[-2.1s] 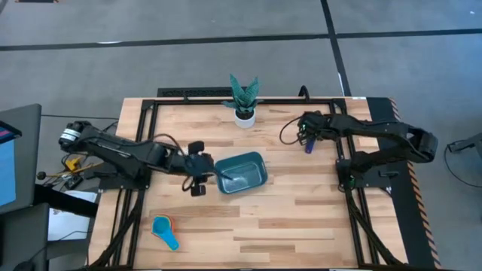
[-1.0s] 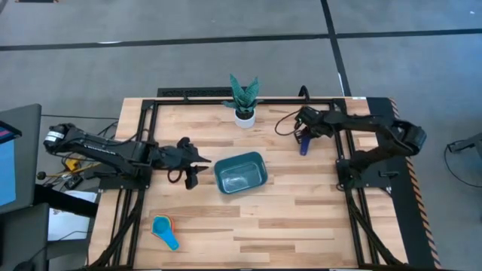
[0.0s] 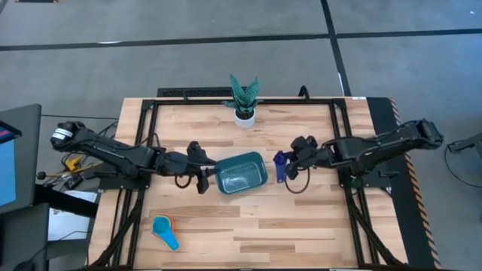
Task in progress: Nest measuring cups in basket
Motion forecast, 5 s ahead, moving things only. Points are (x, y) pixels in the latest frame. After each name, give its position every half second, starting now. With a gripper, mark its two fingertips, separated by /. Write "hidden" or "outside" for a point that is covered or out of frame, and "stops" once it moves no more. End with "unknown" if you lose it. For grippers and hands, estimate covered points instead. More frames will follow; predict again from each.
dark blue measuring cup: (280, 165) (265, 171) (250, 177) (253, 177) (253, 177) (253, 176) (247, 174) (211, 194) (174, 224) (166, 229) (165, 231)
robot's left gripper: (219, 163)/(221, 169) (232, 166)/(233, 172) (249, 161)/(251, 168) (250, 163)/(252, 169) (248, 158)/(249, 164) (246, 159)/(248, 165) (246, 161)/(247, 162) (213, 181)/(214, 182) (169, 211)/(170, 212) (157, 219)/(159, 220) (156, 222)/(157, 223)
robot's right gripper: (284, 155)/(284, 155) (266, 165)/(266, 165) (254, 167)/(254, 167) (253, 167)/(253, 167) (252, 165)/(253, 165) (252, 165)/(252, 164) (250, 167)/(251, 166) (250, 172)/(251, 168) (251, 176)/(253, 172) stops

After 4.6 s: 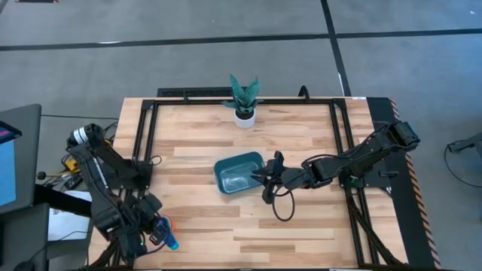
robot's left gripper: (157, 220)/(158, 221) (154, 223)/(156, 224) (152, 218)/(154, 219) (153, 215)/(155, 216) (148, 214)/(155, 218) (152, 218)/(158, 231) (155, 222)/(156, 236) (164, 200)/(167, 212) (168, 201)/(171, 211) (149, 204)/(159, 215) (149, 217)/(159, 228)
robot's right gripper: (251, 177)/(252, 172) (251, 178)/(252, 173) (251, 178)/(252, 173) (251, 179)/(252, 174) (251, 180)/(252, 175) (251, 180)/(252, 175) (250, 180)/(251, 175) (244, 181)/(245, 177) (241, 191)/(241, 187) (240, 171)/(241, 166) (240, 167)/(240, 163)

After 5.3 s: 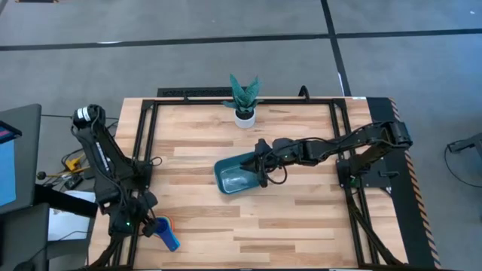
dark blue measuring cup: (166, 233) (166, 233) (167, 232) (173, 230) (179, 224) (187, 219) (198, 212) (212, 195) (226, 181) (240, 174) (244, 172)
stack of colorful measuring cups: (164, 230) (164, 230) (166, 230) (171, 227) (178, 222) (186, 217) (198, 211) (212, 193) (226, 180) (239, 173) (243, 172)
robot's left gripper: (150, 220)/(159, 231) (156, 218)/(164, 227) (159, 219)/(165, 225) (165, 217)/(168, 220) (172, 210)/(175, 214) (179, 207)/(181, 211) (191, 199)/(194, 202) (204, 188)/(206, 191) (212, 161)/(216, 164) (228, 161)/(232, 163) (232, 164)/(237, 165)
robot's right gripper: (240, 168)/(240, 164) (240, 168)/(241, 164) (241, 169)/(241, 164) (241, 169)/(242, 165) (241, 169)/(242, 165) (244, 169)/(245, 165) (254, 164)/(255, 160) (262, 160)/(263, 155) (271, 159)/(272, 154) (281, 153)/(282, 149) (283, 155)/(285, 150)

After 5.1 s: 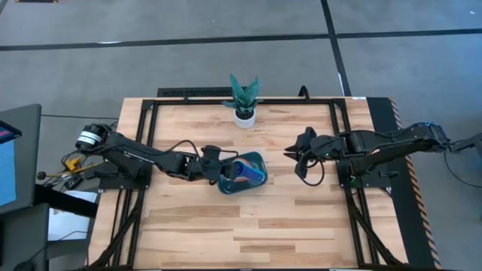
dark blue measuring cup: (244, 172) (242, 172) (239, 171) (237, 171) (234, 170) (232, 169) (232, 168) (231, 168) (233, 171) stops
stack of colorful measuring cups: (243, 172) (242, 172) (239, 171) (237, 171) (234, 171) (232, 169) (231, 169) (230, 169) (232, 171) stops
robot's left gripper: (232, 164)/(236, 165) (229, 164)/(234, 165) (227, 163)/(232, 164) (226, 163)/(231, 164) (223, 162)/(228, 164) (222, 161)/(227, 163) (215, 162)/(221, 163) (221, 160)/(226, 162) (221, 161)/(226, 163) (224, 165)/(229, 167) (223, 164)/(229, 167)

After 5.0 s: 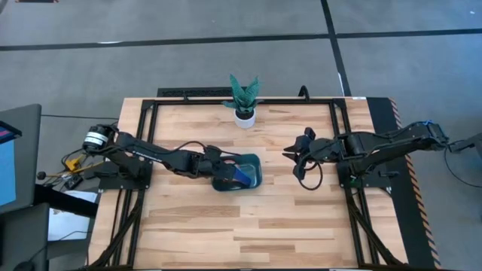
robot's left gripper: (223, 164)/(229, 167) (215, 157)/(226, 163) (207, 153)/(216, 162) (199, 155)/(202, 159) (190, 155)/(191, 155) (181, 151)/(181, 151) (183, 150)/(183, 150) (185, 146)/(185, 146) stops
robot's right gripper: (282, 154)/(284, 150) (279, 153)/(280, 148) (271, 161)/(272, 156) (285, 160)/(285, 157) (293, 156)/(293, 156) (301, 154)/(301, 153) stops

